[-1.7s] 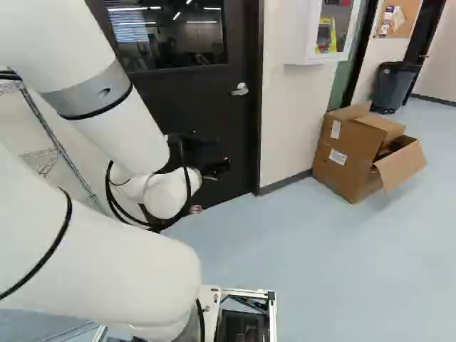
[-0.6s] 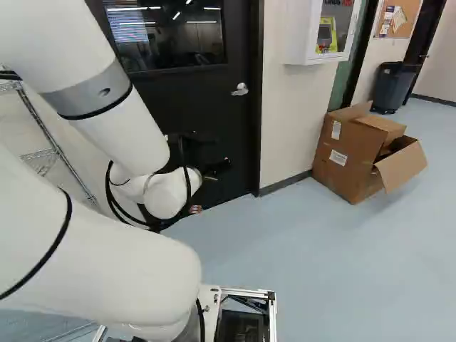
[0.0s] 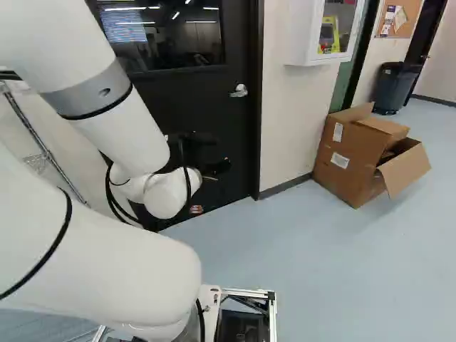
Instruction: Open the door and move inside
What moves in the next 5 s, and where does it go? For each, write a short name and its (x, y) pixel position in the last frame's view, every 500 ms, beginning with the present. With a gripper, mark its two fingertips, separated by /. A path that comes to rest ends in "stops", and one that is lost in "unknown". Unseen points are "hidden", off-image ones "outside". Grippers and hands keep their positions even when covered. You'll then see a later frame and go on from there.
dark door with window and lever handle: (180, 111) (175, 114) (170, 116) (166, 119) (160, 122) (154, 125) (149, 128) stops
black robot gripper: (204, 156)/(229, 161) (204, 156)/(229, 161) (204, 156)/(229, 161) (204, 156)/(229, 161) (204, 156)/(229, 161) (204, 156)/(229, 161) (204, 156)/(229, 161) (205, 154)/(230, 159) (207, 148)/(232, 153) (210, 137)/(235, 142) (213, 127)/(238, 132)

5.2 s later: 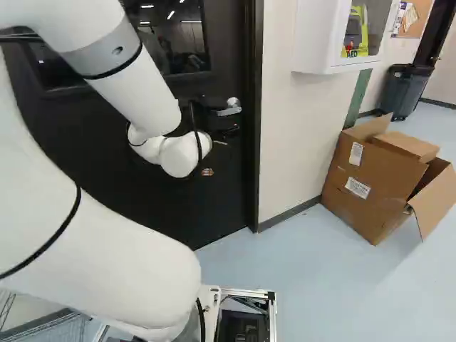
black robot gripper: (214, 123)/(239, 128) (219, 111)/(243, 115) (215, 104)/(239, 107) (210, 101)/(234, 104) (203, 100)/(227, 103) (198, 98)/(221, 100) (200, 103)/(223, 104) (204, 108)/(226, 108) (208, 113)/(230, 113) (211, 116)/(231, 116) (211, 120)/(232, 120)

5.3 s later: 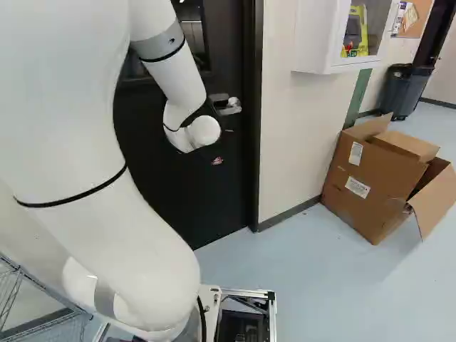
black robot gripper: (212, 123)/(232, 123) (211, 124)/(232, 124) (209, 122)/(230, 122) (206, 116)/(229, 116) (204, 108)/(228, 108) (205, 99)/(228, 98) (209, 97)/(230, 97) (212, 103)/(232, 103) (213, 110)/(232, 110) (214, 115)/(233, 115) (214, 118)/(233, 118)

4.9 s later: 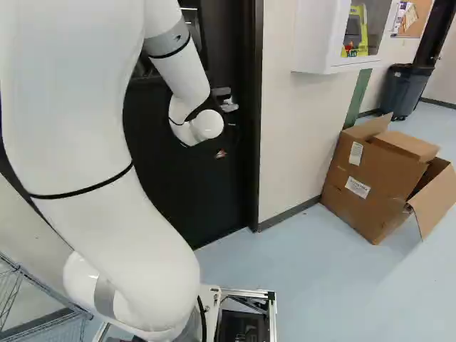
dark door with window and lever handle: (144, 128) (144, 128) (143, 128) (140, 127) (136, 125) (133, 124) (129, 123) (125, 121) (122, 120) stops
black robot gripper: (214, 118)/(233, 118) (214, 118)/(233, 118) (214, 116)/(232, 117) (210, 113)/(227, 114) (204, 111)/(220, 111) (198, 109)/(213, 110) (192, 108)/(207, 109) (186, 108)/(200, 109) (181, 108)/(195, 109) (178, 109)/(191, 110) (176, 109)/(190, 110)

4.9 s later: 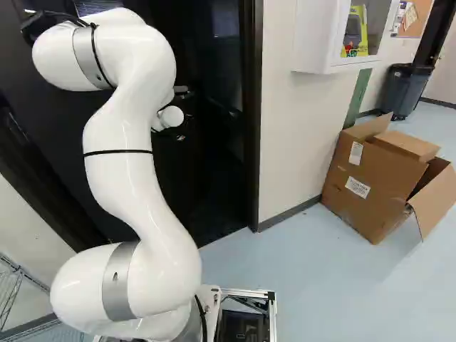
black robot gripper: (176, 109)/(190, 110) (175, 110)/(191, 111) (177, 111)/(193, 112) (181, 113)/(198, 114) (186, 115)/(204, 118) (191, 118)/(210, 121) (194, 122)/(214, 125) stops

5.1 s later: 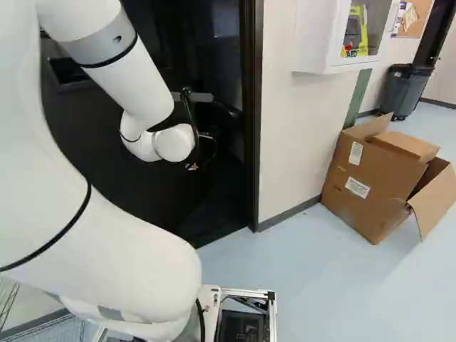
dark door with window and lever handle: (118, 120) (120, 120) (124, 120) (128, 120) (129, 121) (127, 124) (124, 126) (120, 129) (117, 133) (120, 136) (131, 138)

